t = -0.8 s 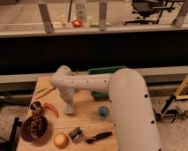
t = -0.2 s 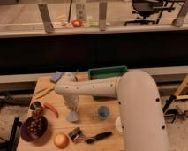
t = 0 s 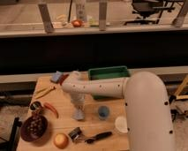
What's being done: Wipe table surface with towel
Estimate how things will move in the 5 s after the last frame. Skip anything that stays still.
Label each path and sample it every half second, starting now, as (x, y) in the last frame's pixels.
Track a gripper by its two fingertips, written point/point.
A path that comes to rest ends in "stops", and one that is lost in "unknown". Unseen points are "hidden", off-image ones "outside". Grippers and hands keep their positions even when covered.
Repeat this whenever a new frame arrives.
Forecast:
light blue-gray towel: (78, 115) (82, 108) (78, 110) (74, 112) (71, 113) stops
robot's right gripper: (81, 108)/(80, 108) (84, 101)/(83, 101) (72, 103)/(71, 103) (72, 106)/(71, 106) stops

